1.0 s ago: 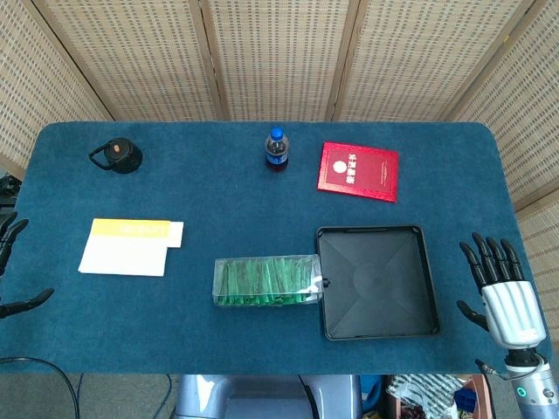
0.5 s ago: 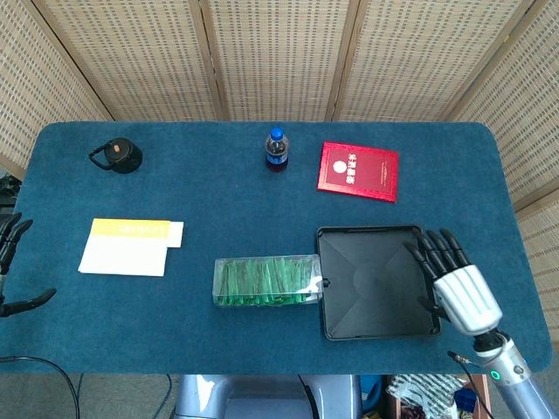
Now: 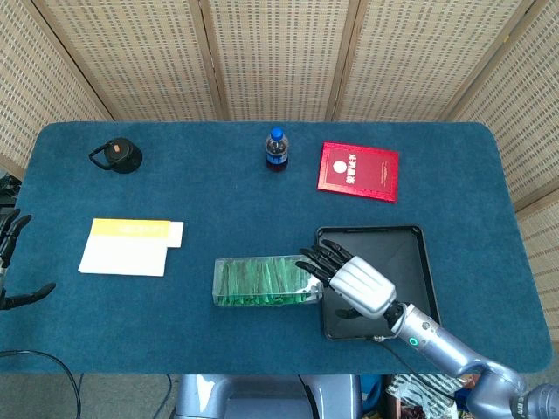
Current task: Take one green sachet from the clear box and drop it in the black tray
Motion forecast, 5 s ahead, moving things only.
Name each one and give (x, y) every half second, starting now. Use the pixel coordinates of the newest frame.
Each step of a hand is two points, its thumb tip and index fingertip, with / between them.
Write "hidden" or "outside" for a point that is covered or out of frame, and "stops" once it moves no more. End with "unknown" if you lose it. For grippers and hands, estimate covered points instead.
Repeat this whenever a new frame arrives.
clear plastic box with hinged lid: (266, 280) (266, 280) (264, 280) (263, 279) (264, 262) stops
left robot hand: (55, 284)/(31, 216) (54, 282)/(30, 214) (52, 281)/(26, 213) (49, 280)/(23, 211) (47, 280)/(19, 211) (50, 280)/(24, 211) (54, 282)/(30, 212) (57, 284)/(34, 215) stops
right robot hand: (336, 312)/(296, 263) (307, 301)/(269, 265) (284, 289)/(260, 263) (267, 267)/(248, 245) (256, 237)/(241, 214) (256, 239)/(240, 219) (272, 272)/(257, 257) (292, 290)/(279, 277) (298, 289)/(287, 277) stops

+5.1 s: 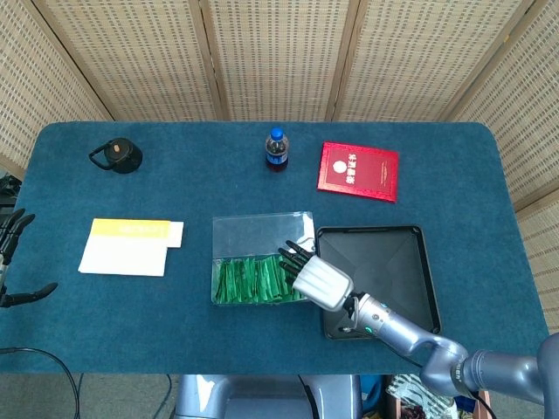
green sachet: hidden (298, 279) (298, 279) (298, 279) (298, 279) (297, 278) (295, 271) (302, 257) (350, 241) (372, 253) (373, 270)
right robot hand: (297, 289)/(286, 279) (299, 287)/(291, 277) (301, 286)/(292, 277) (301, 286)/(293, 278) (300, 285)/(292, 278) (299, 283)/(290, 275) (299, 276)/(290, 267) (314, 262)/(306, 253) (365, 246)/(357, 234) (387, 259)/(381, 246) (411, 274)/(408, 246)

